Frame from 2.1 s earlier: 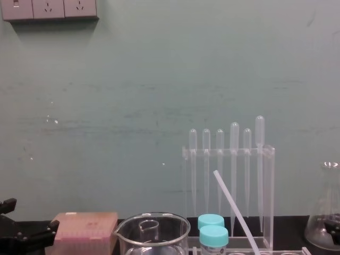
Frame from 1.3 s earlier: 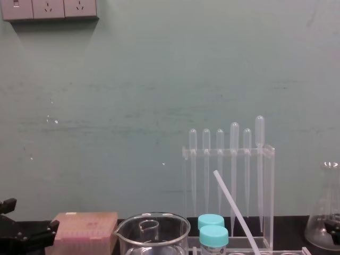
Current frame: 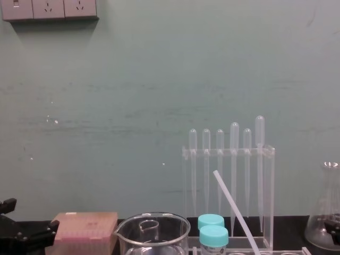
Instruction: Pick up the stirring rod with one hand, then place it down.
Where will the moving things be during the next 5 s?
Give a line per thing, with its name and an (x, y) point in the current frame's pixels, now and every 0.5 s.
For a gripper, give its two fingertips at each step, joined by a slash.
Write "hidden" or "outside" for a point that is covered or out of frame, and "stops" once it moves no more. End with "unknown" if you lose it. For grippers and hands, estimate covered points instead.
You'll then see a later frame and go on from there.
white translucent stirring rod: (251, 240) (251, 240) (251, 240) (251, 240) (251, 240) (251, 240) (252, 233) (254, 214) (261, 175) (278, 119) (291, 99)
right black gripper: (326, 225)/(339, 209) (284, 186)/(321, 178) (252, 192)/(288, 182) (220, 197)/(255, 187) (200, 200)/(234, 189) (205, 198)/(229, 189) (214, 188)/(227, 183) (225, 166)/(235, 162) (242, 124)/(250, 121) (266, 67)/(274, 66) (276, 46)/(285, 47)

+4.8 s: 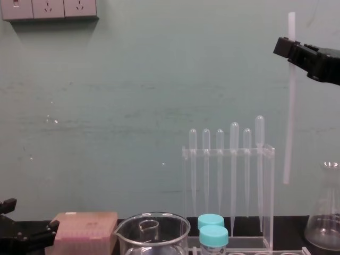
white translucent stirring rod: (291, 98) (290, 100) (288, 102) (286, 104) (286, 104) (286, 105) (287, 113) (281, 144) (272, 175) (264, 195) (258, 217)
right black gripper: (277, 46)/(286, 46) (275, 47)/(284, 47) (273, 49)/(282, 50) (272, 51)/(281, 51) (272, 52)/(281, 52) (271, 52)/(280, 52) (272, 61)/(280, 60) (264, 94)/(273, 92) (253, 126)/(262, 123) (244, 146)/(252, 143) (238, 169)/(246, 165)

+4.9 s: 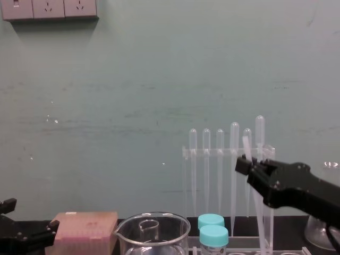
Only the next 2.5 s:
white translucent stirring rod: (259, 213) (258, 233) (255, 233) (253, 237) (251, 240) (251, 240)
right black gripper: (238, 165)/(246, 161) (236, 186)/(244, 182) (233, 185)/(247, 180) (259, 194)/(286, 183) (280, 200)/(318, 185) outside

